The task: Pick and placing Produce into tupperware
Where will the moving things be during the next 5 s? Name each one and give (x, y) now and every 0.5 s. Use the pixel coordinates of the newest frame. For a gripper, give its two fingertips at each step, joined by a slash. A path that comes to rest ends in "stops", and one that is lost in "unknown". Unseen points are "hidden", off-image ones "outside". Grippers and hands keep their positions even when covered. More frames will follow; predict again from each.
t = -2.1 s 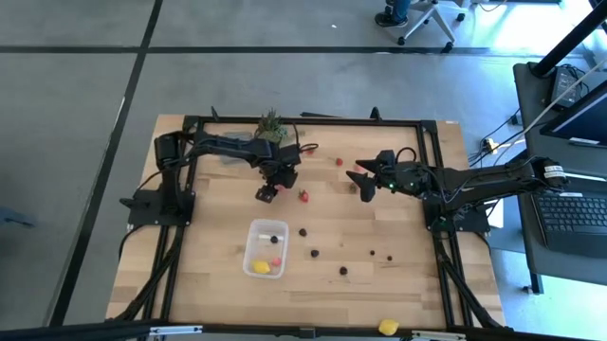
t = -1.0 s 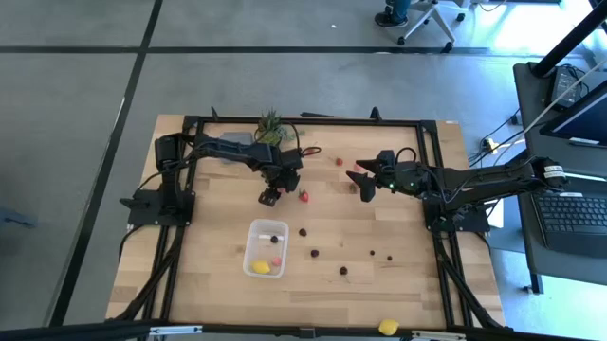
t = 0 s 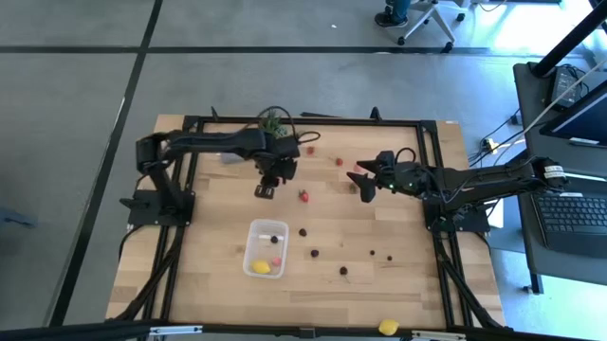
robot's left gripper: (278, 180)/(277, 185) (276, 213)/(275, 220) (275, 234)/(274, 242) (274, 234)/(273, 242) (266, 223)/(264, 239) (271, 193)/(271, 211) (265, 147)/(268, 165) (257, 160)/(263, 173) (257, 166)/(263, 177) stops
robot's right gripper: (347, 174)/(356, 164) (347, 176)/(356, 165) (346, 182)/(354, 171) (346, 184)/(353, 172) (346, 184)/(353, 172) (346, 184)/(353, 171) (339, 185)/(344, 167) (308, 210)/(312, 191) (303, 233)/(305, 215) (301, 239)/(304, 221) (301, 236)/(302, 225)

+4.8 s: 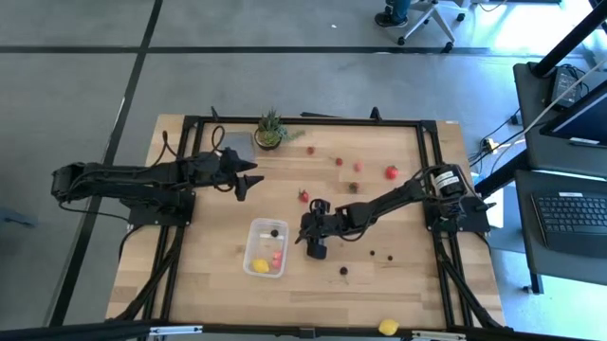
blackberry: (303, 232) hidden hidden hidden hidden hidden hidden hidden hidden (278, 249) (278, 249)
robot's right gripper: (302, 237)/(304, 224) (301, 235)/(302, 227) (301, 234)/(302, 229) (295, 227)/(295, 221) (280, 230)/(280, 224) (278, 240)/(277, 234) (277, 242)/(277, 233) (286, 229)/(286, 216) (310, 248)/(309, 235) (312, 258)/(311, 246) (313, 260)/(312, 248)

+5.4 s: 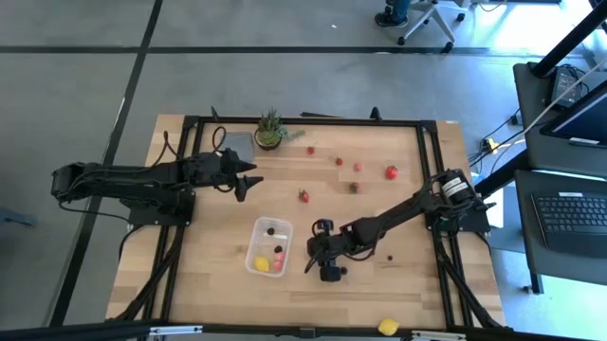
robot's right gripper: (313, 260)/(312, 250) (312, 258)/(312, 252) (312, 241)/(313, 235) (277, 237)/(278, 230) (275, 243)/(276, 233) (288, 245)/(287, 230) (331, 254)/(332, 238) (332, 264)/(345, 255) (334, 274)/(348, 267) (335, 277)/(350, 270) (343, 274)/(349, 271)

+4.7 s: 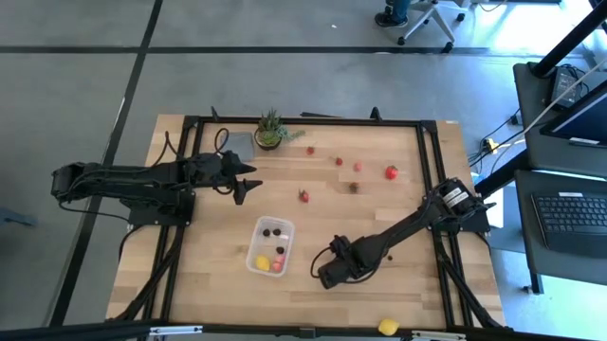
robot's right gripper: (337, 276)/(350, 270) (342, 275)/(349, 272) (320, 261)/(326, 258) (266, 222)/(271, 217) (265, 241)/(269, 236) (264, 243)/(270, 237) (266, 249)/(270, 242) (331, 225)/(338, 218) (356, 245)/(364, 238) (364, 253)/(370, 247) (374, 256)/(380, 249)

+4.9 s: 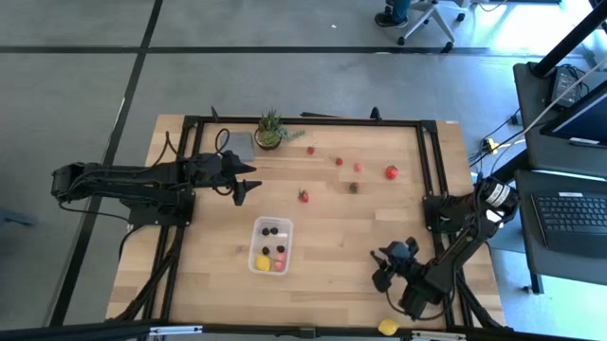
small dark blueberry: (372, 253) (372, 253) (372, 253) (372, 253) (357, 248) (333, 240) hidden hidden hidden hidden hidden
robot's right gripper: (374, 256)/(380, 250) (373, 256)/(379, 249) (368, 257)/(373, 250) (371, 255)/(374, 250) (370, 253)/(372, 252) (332, 241)/(332, 239) (303, 219)/(303, 219) (301, 222)/(302, 220) (300, 241)/(304, 234) (298, 256)/(302, 242) (296, 253)/(300, 239)

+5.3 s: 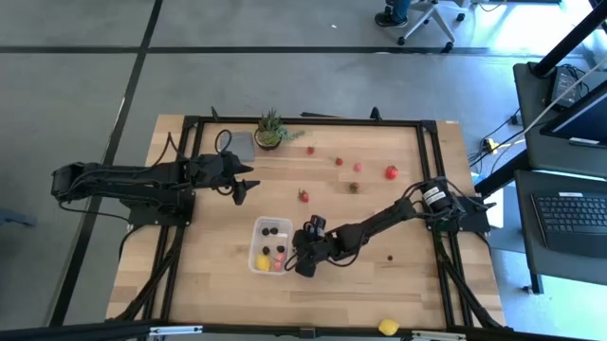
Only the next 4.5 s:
robot's right gripper: (293, 249)/(297, 235) (293, 248)/(297, 237) (296, 245)/(297, 242) (297, 245)/(298, 243) (288, 239)/(289, 236) (277, 238)/(278, 235) (273, 245)/(275, 240) (271, 250)/(273, 239) (270, 250)/(275, 235) (316, 231)/(326, 217)

